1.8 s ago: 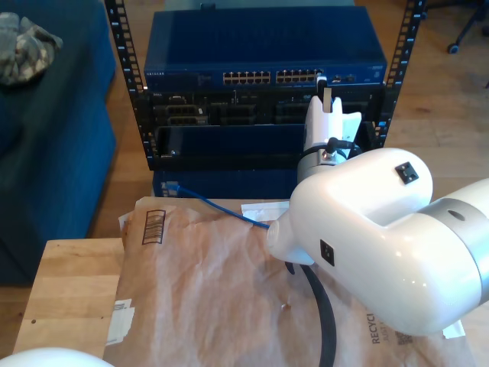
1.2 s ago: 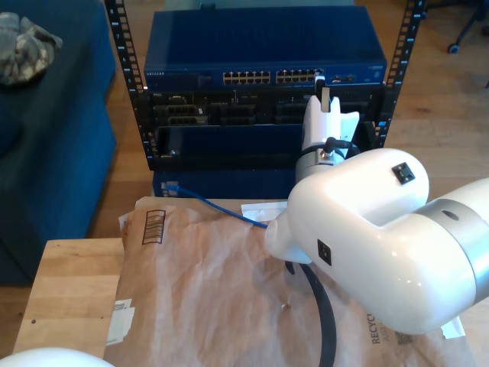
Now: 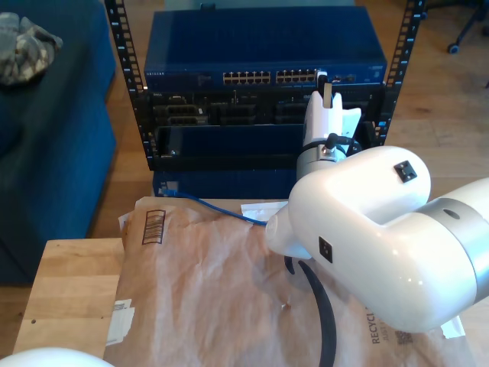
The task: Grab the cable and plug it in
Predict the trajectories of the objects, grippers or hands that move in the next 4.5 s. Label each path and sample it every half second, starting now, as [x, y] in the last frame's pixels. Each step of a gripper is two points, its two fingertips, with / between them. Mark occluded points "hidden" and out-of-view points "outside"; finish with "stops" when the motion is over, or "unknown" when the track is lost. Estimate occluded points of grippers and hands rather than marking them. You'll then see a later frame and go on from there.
blue ethernet cable: [299, 217] [300, 217] [299, 217] [298, 216] [298, 218] [304, 219] [310, 219] stops
robot's right gripper: [325, 79]/[324, 83] [326, 82]/[326, 86] [324, 80]/[323, 84] [321, 79]/[320, 83] [319, 80]/[316, 92] [324, 110]/[326, 139] [415, 135]/[442, 174] outside outside outside

